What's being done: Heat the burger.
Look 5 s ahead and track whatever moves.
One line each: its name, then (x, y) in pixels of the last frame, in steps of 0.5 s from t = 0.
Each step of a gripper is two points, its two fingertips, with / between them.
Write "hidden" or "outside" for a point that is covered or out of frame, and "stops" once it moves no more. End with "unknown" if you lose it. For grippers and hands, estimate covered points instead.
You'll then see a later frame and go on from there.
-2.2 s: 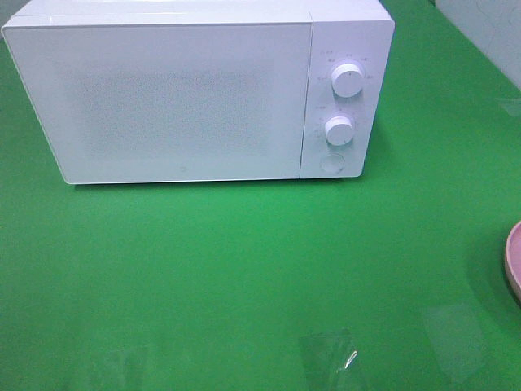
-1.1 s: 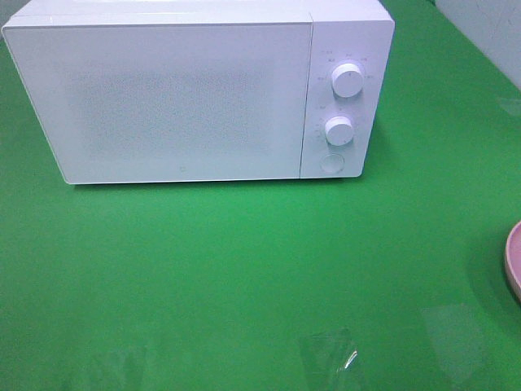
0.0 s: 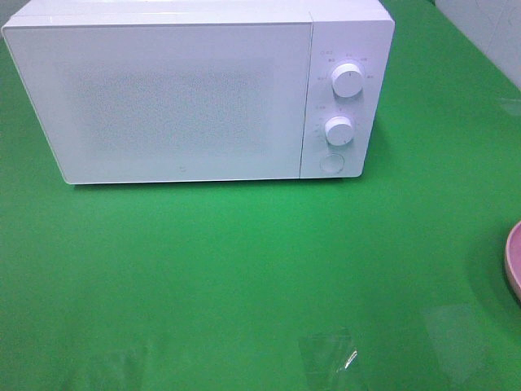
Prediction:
black robot gripper: outside outside (466, 122)/(471, 121) (428, 135)/(435, 133) (368, 153)/(375, 152) (337, 158)/(344, 157) (331, 158)/(337, 157) (348, 159)/(352, 161) (353, 169)/(355, 174) (346, 183)/(347, 189) (338, 181)/(339, 188)

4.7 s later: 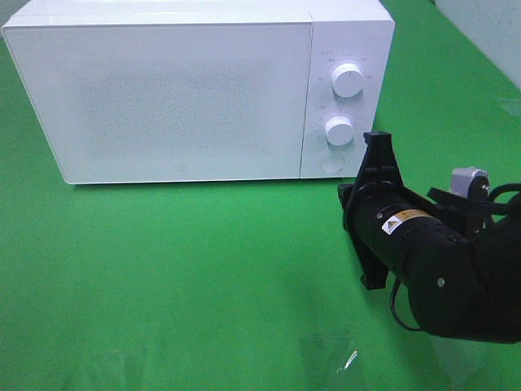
white microwave door: (165, 103) (165, 103) (165, 103) (165, 103) (165, 103) (165, 103) (165, 103) (158, 122) (129, 164) (101, 185) (97, 187)
black robot gripper: (342, 188)/(343, 195) (336, 177)/(337, 183) (330, 166)/(331, 172) (325, 160)/(326, 166) (331, 161)/(332, 167) (328, 159)/(329, 165) (326, 159)/(327, 165) (325, 159)/(326, 165) (325, 159)/(326, 165) (323, 155)/(324, 161) (319, 160)/(321, 166)

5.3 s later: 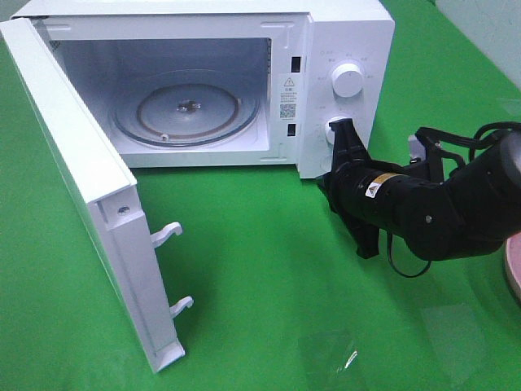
black robot gripper: (320, 178)/(322, 184) (320, 200)/(324, 204) (337, 238)/(342, 242) (377, 264)/(383, 265) (421, 283)/(427, 280) (473, 273)/(482, 268) (502, 272)/(519, 257) (493, 283)/(519, 261) (482, 294)/(519, 269) (497, 296)/(519, 276) (519, 295)/(519, 283)

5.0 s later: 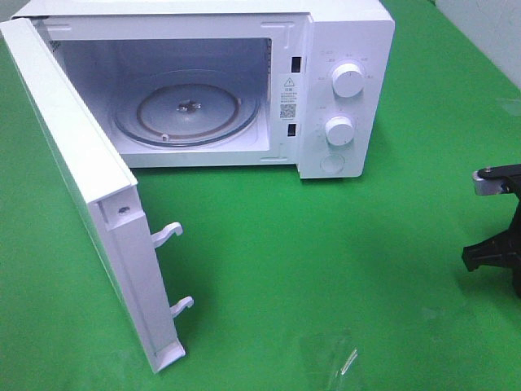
pink plate: hidden hidden hidden hidden hidden hidden (478, 229) (463, 232) (414, 229) (364, 224) (340, 211)
burger with lettuce: hidden hidden hidden hidden hidden hidden (491, 204) (469, 205) (405, 195) (340, 184) (317, 173)
black robot gripper: (519, 295)/(519, 283) (519, 298)/(519, 293) (519, 299)/(519, 294) (519, 301)/(519, 295) (517, 295)/(517, 288) (509, 284)/(511, 275) (501, 279)/(504, 269) (493, 285)/(495, 274) (451, 275)/(451, 261) (408, 260)/(407, 243) (392, 246)/(392, 230)

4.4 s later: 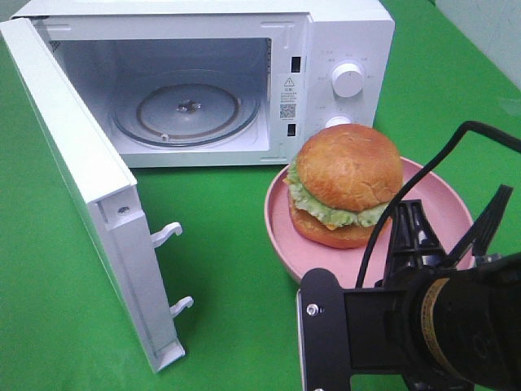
pink plate: (369, 226) (345, 214) (320, 201) (296, 188) (281, 192) (265, 196) (240, 180) (215, 156) (201, 140) (195, 129) (194, 120)
burger with lettuce: (345, 186) (321, 175) (297, 165) (274, 155) (258, 161) (242, 166) (219, 151) (195, 128) (182, 112) (177, 101) (179, 92)
black robot gripper: (411, 262)/(409, 246) (395, 249)/(395, 232) (379, 235)/(381, 219) (362, 222)/(366, 205) (346, 226)/(351, 211) (330, 230)/(335, 216) (300, 212)/(304, 198) (264, 186)/(268, 173) (240, 167)/(244, 154) (225, 154)/(229, 142) (216, 143)/(219, 131)

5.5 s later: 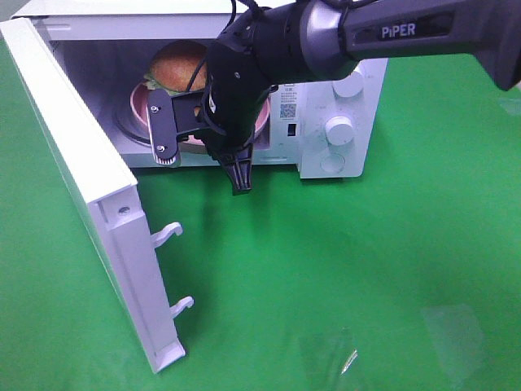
pink plate: (200, 113) (201, 112) (189, 115) stops
burger with lettuce: (184, 85) (186, 83) (172, 85) stops
black robot gripper: (215, 137)/(218, 125) (212, 136)/(214, 125) (201, 139)/(204, 127) (199, 142)/(204, 123) (200, 154)/(209, 116) (221, 165)/(228, 114) (255, 159)/(261, 104) (313, 166)/(327, 115) (417, 169)/(453, 150) outside outside

